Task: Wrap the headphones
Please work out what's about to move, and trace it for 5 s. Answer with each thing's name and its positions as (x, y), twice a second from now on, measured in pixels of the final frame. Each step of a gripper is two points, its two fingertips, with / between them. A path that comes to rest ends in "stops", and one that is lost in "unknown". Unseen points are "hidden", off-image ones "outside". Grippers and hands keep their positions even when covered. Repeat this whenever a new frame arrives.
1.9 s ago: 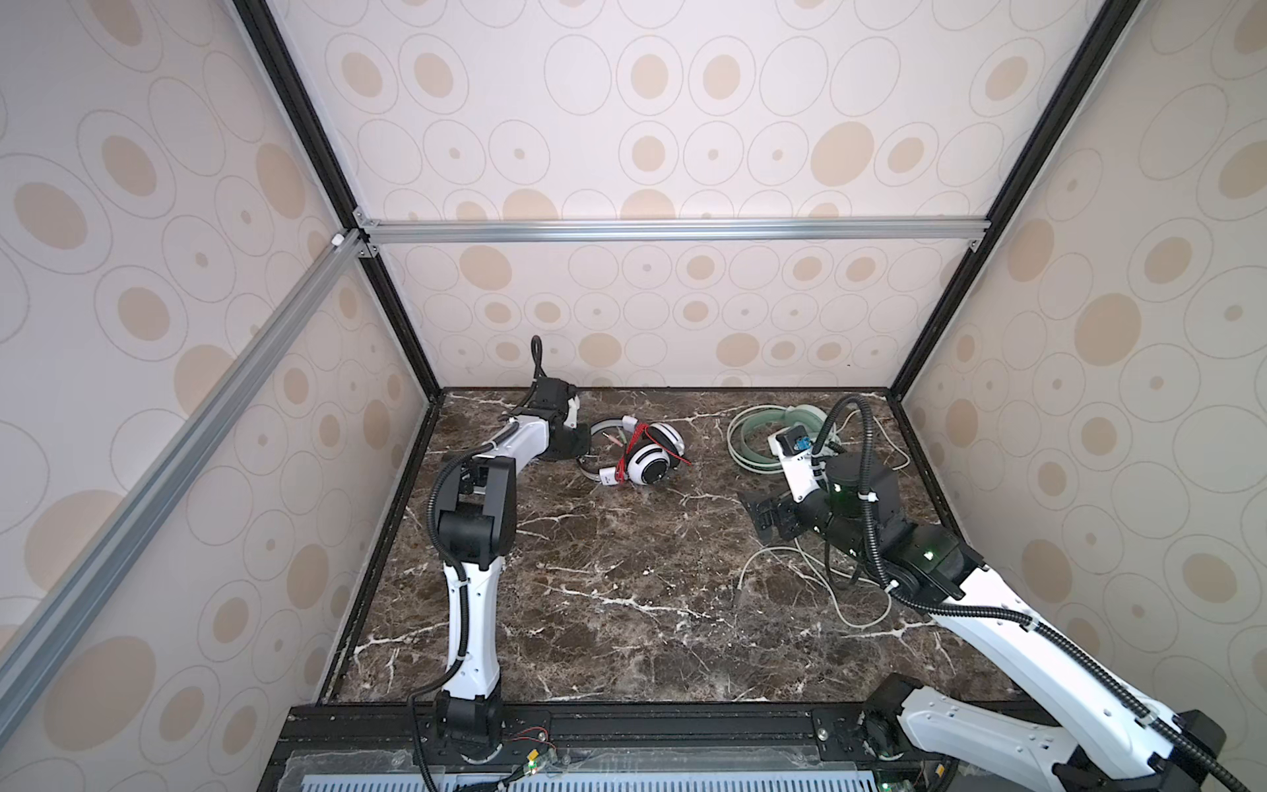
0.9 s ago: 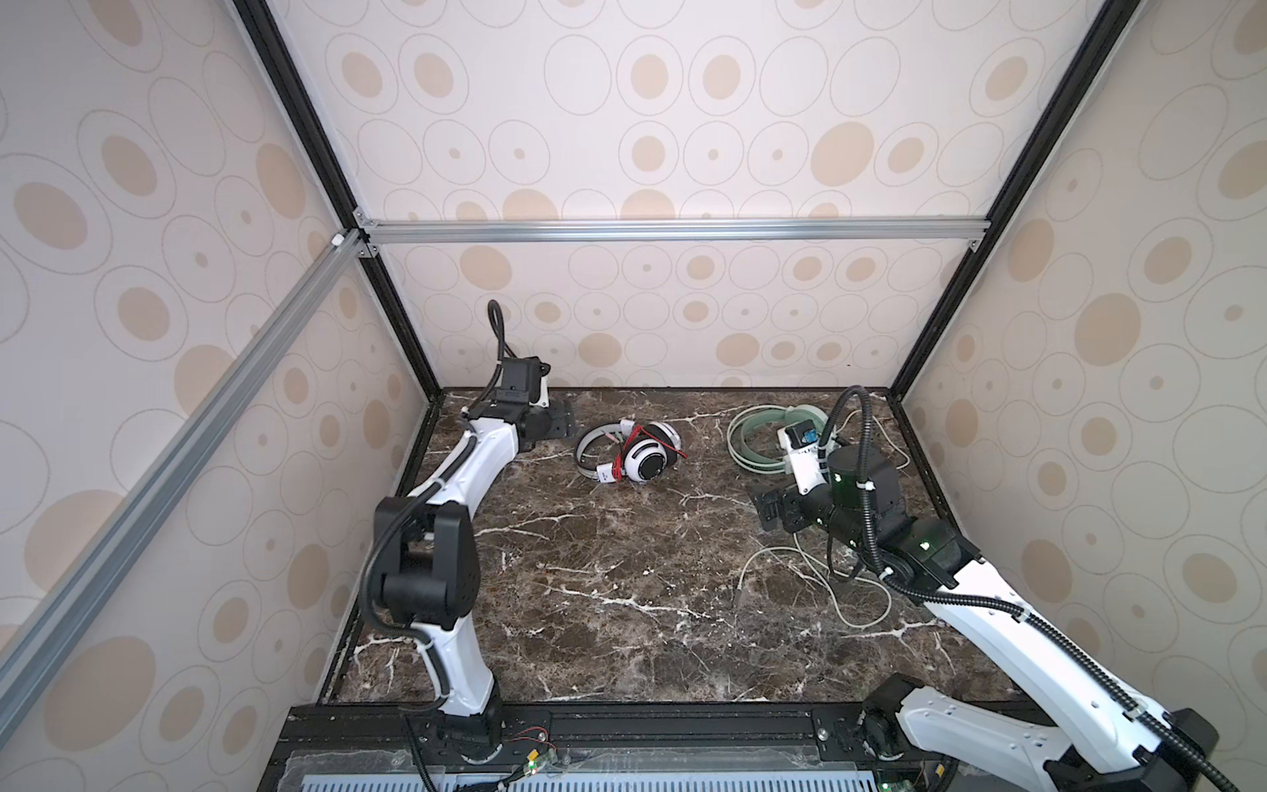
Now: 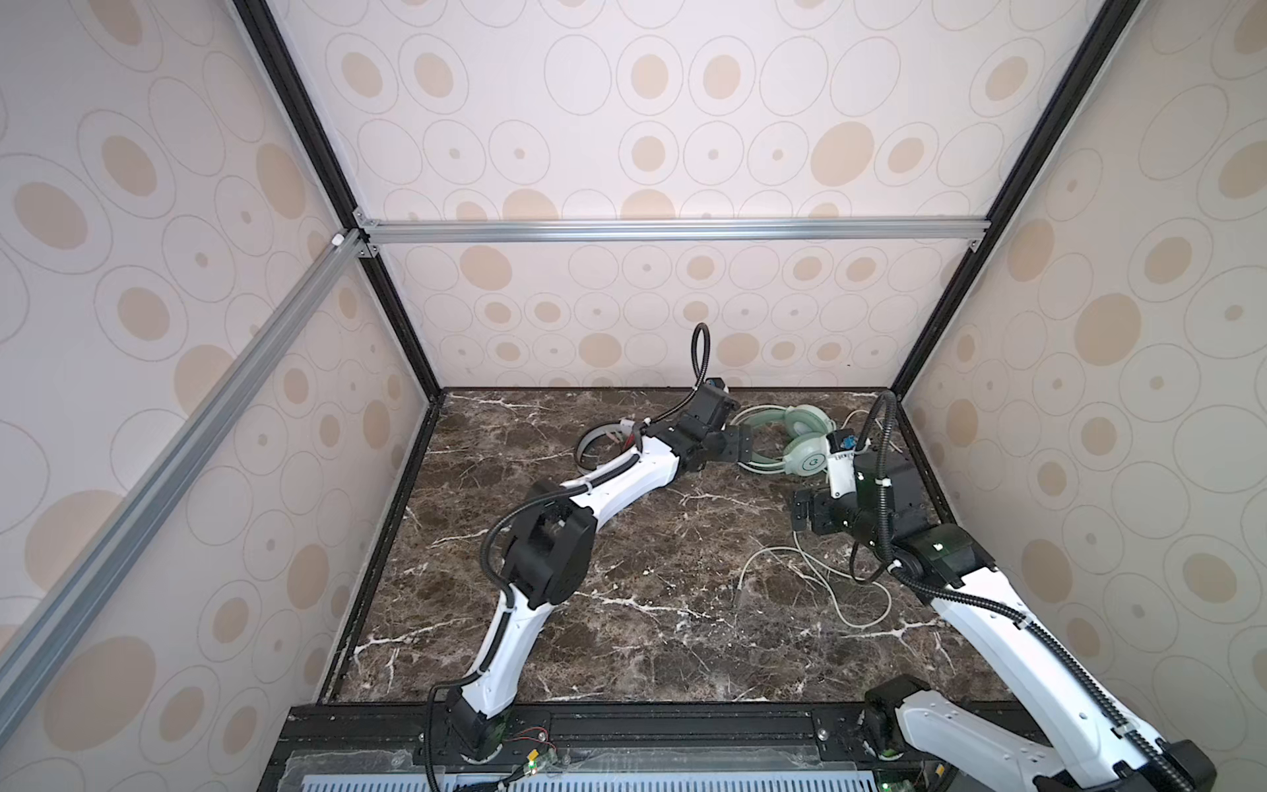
mint green headphones with cable: (782, 440) (786, 440) (788, 441) (789, 443) (785, 459) (775, 490) (765, 524) (760, 527) stops
robot's left gripper: (712, 441)/(753, 439) (723, 460)/(760, 454) (733, 460)/(756, 455) (739, 460)/(751, 458) (740, 457)/(743, 456) (724, 472)/(726, 472) (704, 522)/(715, 521) (704, 490)/(743, 490) (700, 496)/(736, 506) (695, 498)/(716, 505) (700, 502)/(709, 506)

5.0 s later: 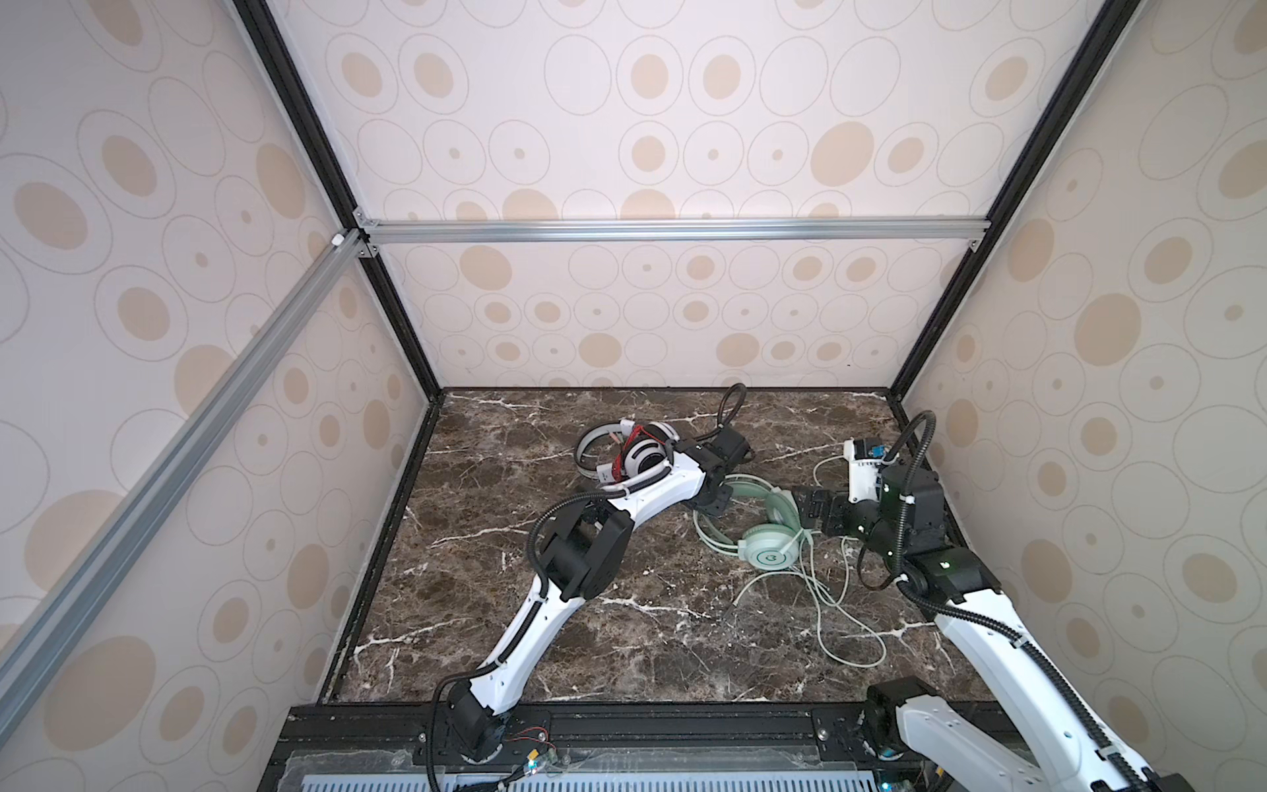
mint green headphones with cable: (752, 523) (752, 513) (722, 458) (691, 404) (694, 400) (669, 389) (643, 377) (632, 371) (633, 391) (637, 440) (657, 492)
robot's left gripper: (700, 502)/(709, 505) (705, 475)/(707, 476) (684, 388)/(685, 388) (624, 372)/(626, 372) (622, 367)/(624, 367) (610, 357)/(612, 357) (563, 351)/(564, 351) (553, 348)/(554, 348) (559, 368)/(560, 368) (568, 419)/(569, 419) (589, 444)/(591, 445)
robot's right gripper: (795, 487)/(843, 485) (794, 487)/(841, 485) (795, 477)/(836, 465) (772, 505)/(796, 473) (739, 504)/(754, 474) (721, 516)/(732, 493) (716, 522)/(728, 504) (713, 522)/(719, 516) (707, 539)/(707, 539) (688, 526)/(688, 526) (695, 475)/(695, 474)

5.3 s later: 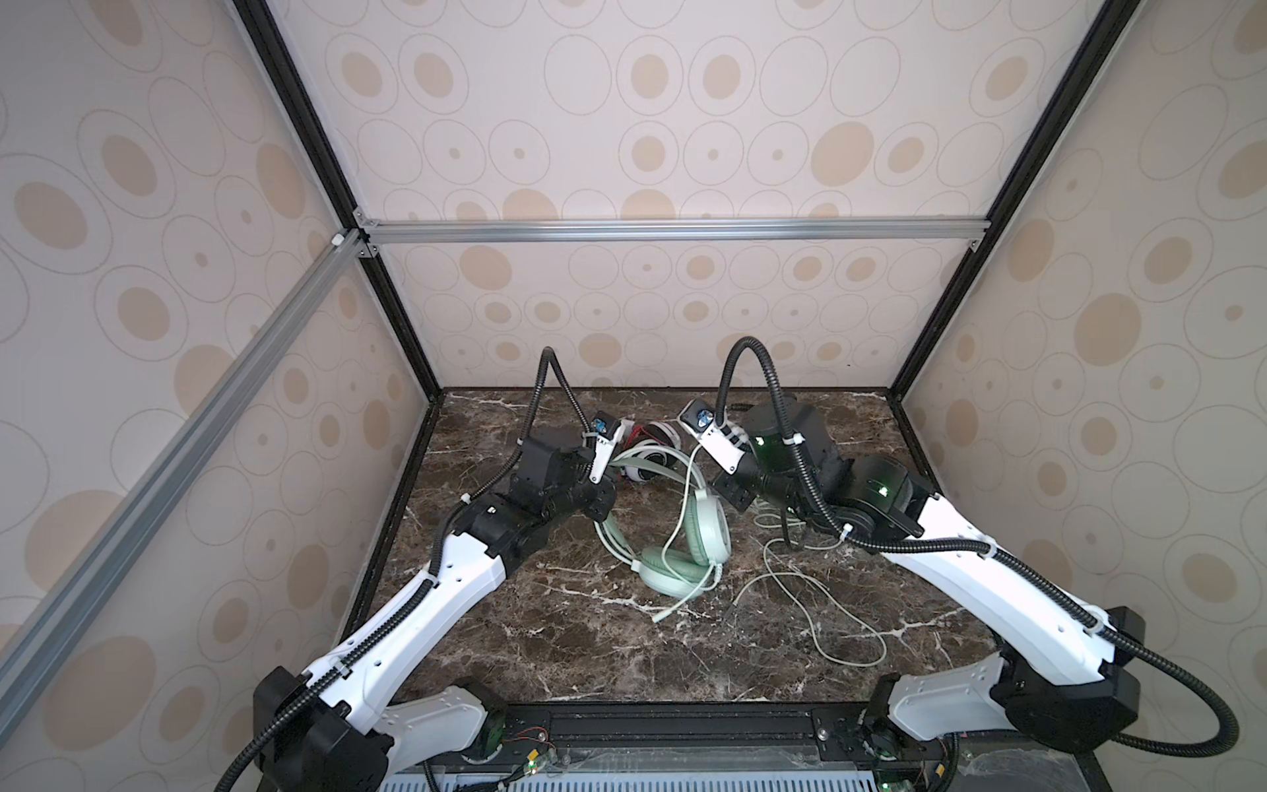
mint green headphones with cable: (669, 523) (683, 533) (695, 535) (705, 507) (709, 481) (708, 453) (702, 428) (690, 397) (677, 371) (666, 384) (659, 422)
robot's left gripper: (618, 470)/(619, 471) (637, 474)/(638, 475) (649, 470)/(650, 471) (653, 444)/(654, 445) (654, 420)/(655, 420) (651, 398)/(652, 398) (644, 385)/(645, 385) (616, 367)/(617, 367) (602, 369)/(604, 368) (590, 381)/(592, 380) (589, 408)/(590, 408)
robot's right gripper: (709, 447)/(709, 447) (737, 430)/(738, 429) (730, 452)/(745, 441) (709, 466)/(725, 453) (697, 479)/(709, 467) (685, 485)/(695, 474) (685, 493)/(690, 489) (683, 525)/(684, 525) (671, 566)/(671, 565) (660, 555)/(660, 554) (671, 505)/(671, 504)

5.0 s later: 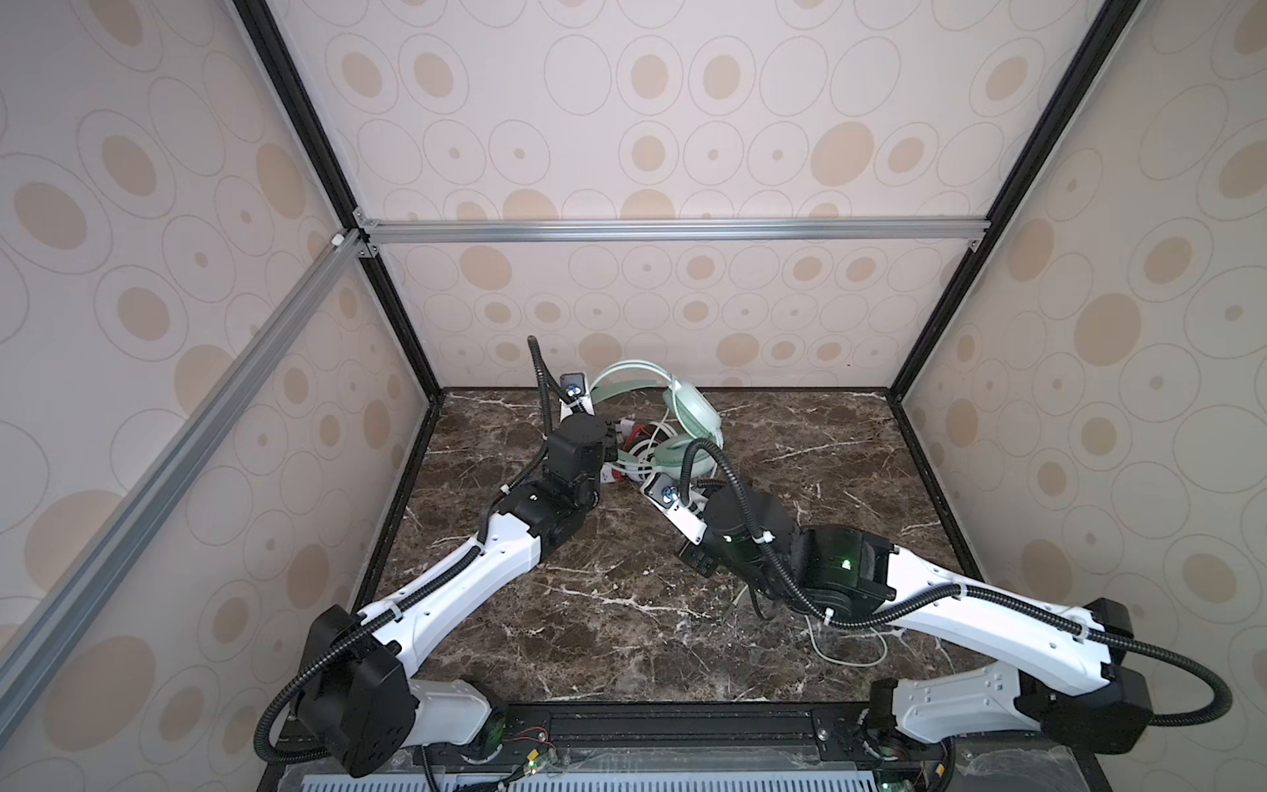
mint green headphones with cable: (659, 422) (660, 478) (673, 513) (679, 525) (685, 529) (699, 519) (715, 504) (724, 487) (727, 456) (719, 414) (705, 376)
robot's left gripper: (589, 408)/(590, 408) (593, 443)/(595, 444) (621, 466)/(623, 467) (631, 469)/(632, 470) (637, 473)/(639, 474) (646, 454)/(648, 454) (657, 434)/(658, 435) (663, 419)/(664, 420) (661, 401)/(662, 401) (643, 366)/(644, 366) (637, 357)/(638, 357)
robot's right gripper: (671, 505)/(671, 504) (713, 473)/(714, 472) (735, 464)/(735, 464) (749, 466)/(749, 466) (759, 465)/(766, 461) (751, 465)/(756, 462) (737, 461)/(742, 458) (716, 465)/(723, 461) (701, 477)/(708, 473) (699, 494)/(699, 494) (683, 525)/(683, 524)

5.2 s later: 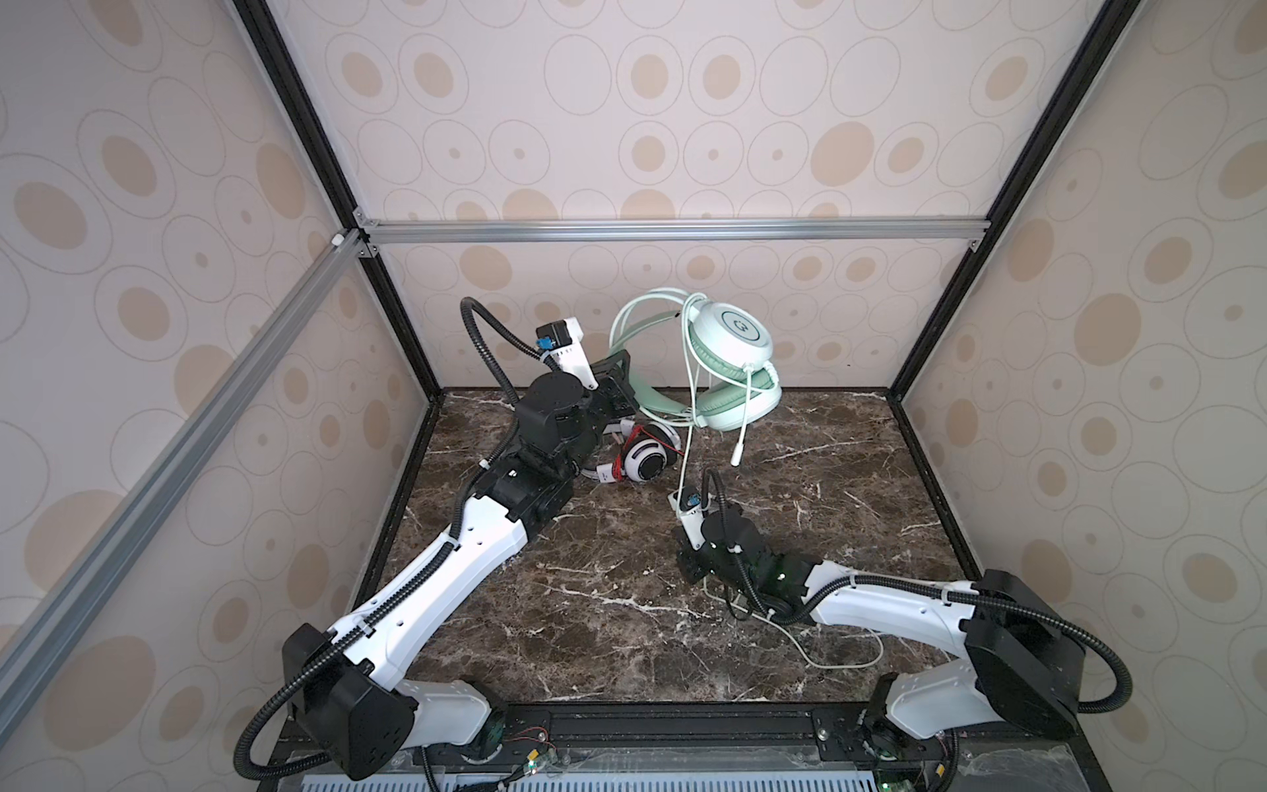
mint green headphones with cable: (699, 360) (677, 376) (663, 388) (658, 416) (663, 446) (671, 478) (678, 509) (679, 518) (685, 521) (701, 513) (711, 484)
robot's left gripper: (623, 354)/(625, 353) (604, 365)/(606, 365) (592, 380)/(593, 379) (592, 401)/(593, 401) (604, 415)/(606, 415) (620, 433)/(621, 433) (628, 453)/(630, 454) (633, 463)/(634, 464) (636, 457)/(637, 458) (652, 438)/(653, 439) (658, 420)/(659, 421)
robot's right gripper: (674, 531)/(674, 531) (678, 545)/(678, 545) (670, 533)/(670, 533) (669, 507)/(669, 507) (708, 470)/(708, 470) (726, 458)/(726, 458) (740, 463)/(741, 462) (755, 464)/(758, 462) (760, 464)/(763, 461) (750, 454)/(753, 452) (729, 461)/(731, 460)

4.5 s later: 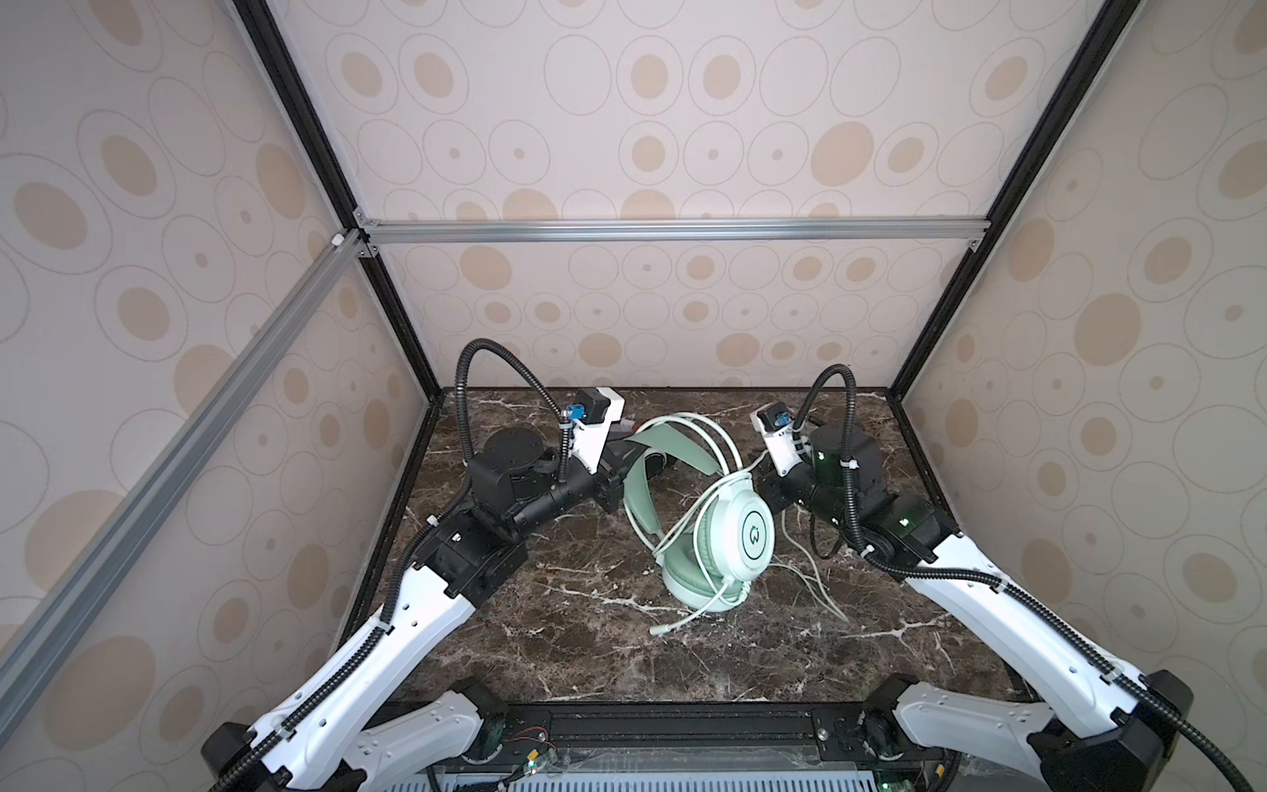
mint green headphones with cable: (701, 515) (710, 486) (718, 460) (716, 422) (719, 394) (711, 378) (698, 365) (686, 362) (672, 387) (659, 429) (663, 470)
robot's left gripper: (651, 439)/(652, 440) (658, 422)/(659, 423) (653, 392)/(654, 393) (650, 363)/(651, 363) (644, 337)/(645, 337) (636, 331)/(638, 331) (615, 321)/(616, 321) (605, 339)/(606, 339) (595, 350)/(596, 350) (597, 395)/(599, 395) (612, 428)/(613, 428)
robot's right gripper: (751, 454)/(754, 452) (731, 460)/(733, 459) (712, 470)/(713, 469) (695, 493)/(699, 490) (688, 490)/(690, 489) (686, 499)/(687, 499) (672, 548)/(673, 547) (661, 571)/(662, 570) (671, 566)/(671, 565) (678, 548)/(679, 548) (723, 480)/(724, 479)

